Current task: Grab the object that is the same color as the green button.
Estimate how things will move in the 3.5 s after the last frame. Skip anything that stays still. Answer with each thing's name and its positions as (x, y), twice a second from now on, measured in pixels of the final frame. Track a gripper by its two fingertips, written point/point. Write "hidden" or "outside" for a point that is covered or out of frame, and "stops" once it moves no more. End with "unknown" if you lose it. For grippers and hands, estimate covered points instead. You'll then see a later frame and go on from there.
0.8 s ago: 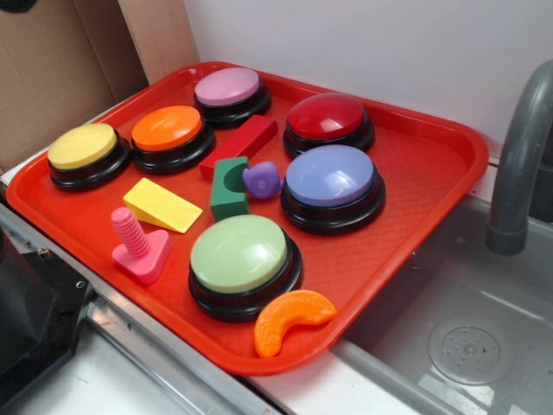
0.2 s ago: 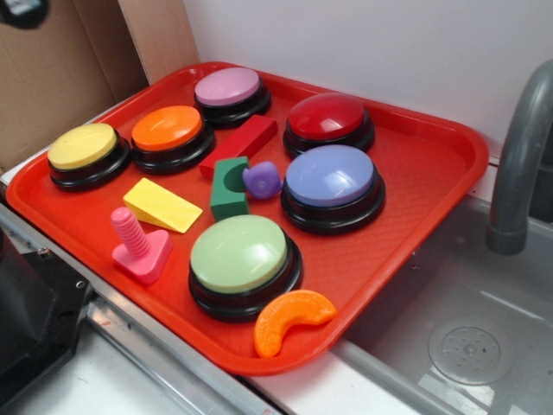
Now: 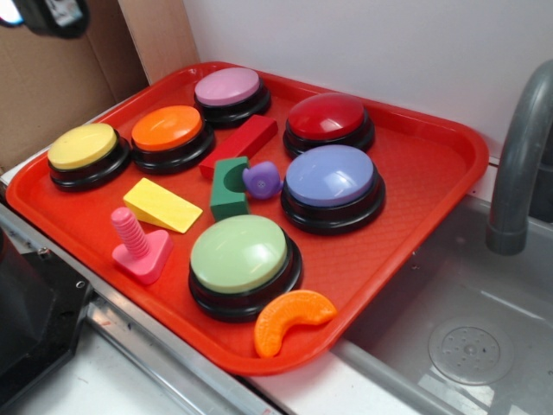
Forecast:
green arch block: (230, 188) (230, 188) (230, 188) (228, 190) (226, 193) (218, 196) (199, 167) (166, 91)
yellow wedge block: (161, 206) (161, 206) (161, 206) (153, 204) (137, 208) (127, 214) stops
small purple toy: (263, 180) (263, 180) (263, 180) (265, 179) (270, 174) (274, 169) stops
robot's right gripper: (28, 25)/(77, 31) (105, 91)/(169, 91) (150, 151)/(215, 146) (177, 182)/(239, 175) (190, 196)/(250, 188) (203, 195)/(238, 192) (199, 178)/(229, 179) (170, 83)/(199, 92)

